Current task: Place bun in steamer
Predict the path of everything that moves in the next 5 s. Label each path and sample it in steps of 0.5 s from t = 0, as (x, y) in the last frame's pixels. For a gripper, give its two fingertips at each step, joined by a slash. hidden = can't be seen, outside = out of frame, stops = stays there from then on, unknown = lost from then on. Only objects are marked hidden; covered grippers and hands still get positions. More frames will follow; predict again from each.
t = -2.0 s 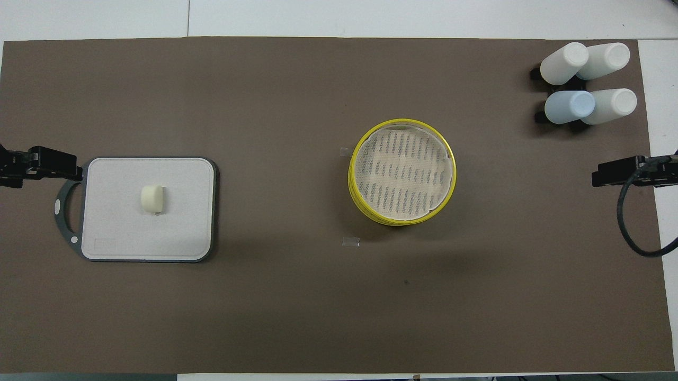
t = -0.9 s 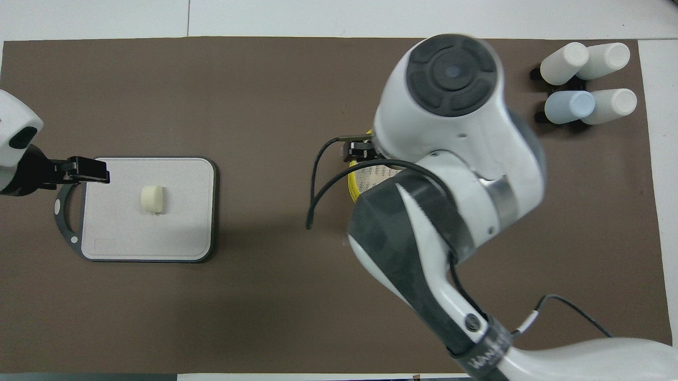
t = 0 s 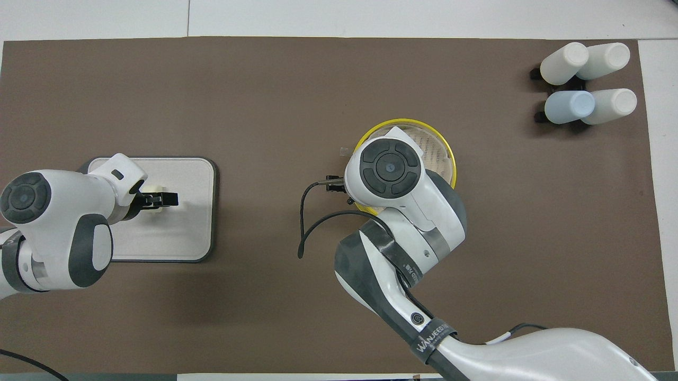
small white bun: (154, 199) (155, 196) (156, 193) (183, 171) (269, 157) hidden hidden hidden hidden hidden hidden
yellow-rimmed woven steamer lid: (404, 170) (415, 168) (448, 158) (517, 147) (617, 150) (629, 166) (626, 169) (626, 169) (596, 168) (502, 164) (429, 168)
yellow slatted steamer basket: (399, 176) (405, 177) (408, 185) stops
robot's left gripper: (172, 198)/(134, 202) (168, 200)/(144, 202) (163, 198)/(150, 199) (173, 174)/(160, 176) (282, 152)/(268, 157) (385, 179)/(372, 184) (403, 190)/(391, 194) (413, 187)/(382, 196) (383, 158)/(343, 174) (246, 121)/(200, 140) (106, 122)/(52, 136)
robot's right gripper: (377, 187)/(340, 188) (361, 188)/(355, 189) (377, 177)/(373, 177) (446, 159)/(442, 160) (576, 172)/(572, 174) (591, 189)/(587, 191) (587, 193)/(583, 194) (587, 193)/(583, 195) (575, 190)/(572, 192) (461, 188)/(457, 189) (376, 179)/(372, 180)

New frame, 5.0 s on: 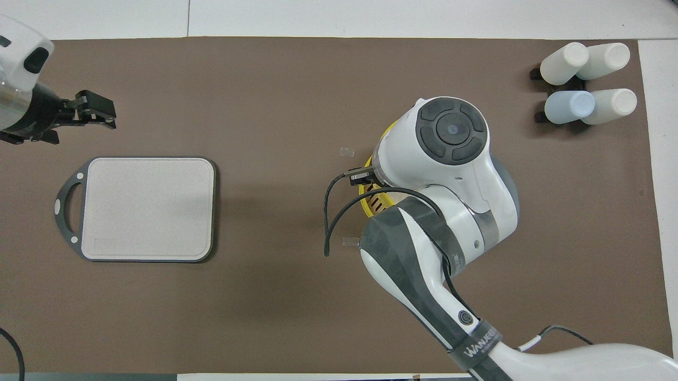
yellow-rimmed woven steamer lid: (429, 168) (421, 173) (416, 178) (415, 181) stops
robot's left gripper: (107, 122)/(54, 136) (70, 139)/(12, 151) (72, 157)/(13, 168) (84, 173)/(26, 182) (91, 172)/(36, 182) stops
robot's right gripper: (377, 179)/(373, 180) (377, 184)/(373, 185) (363, 190)/(360, 191) (364, 192)/(360, 192) (365, 194)/(361, 194) (367, 195)/(360, 196) (388, 190)/(350, 195) (502, 172)/(453, 169) (585, 188)/(531, 187) (600, 170)/(545, 168) (597, 171)/(542, 169)

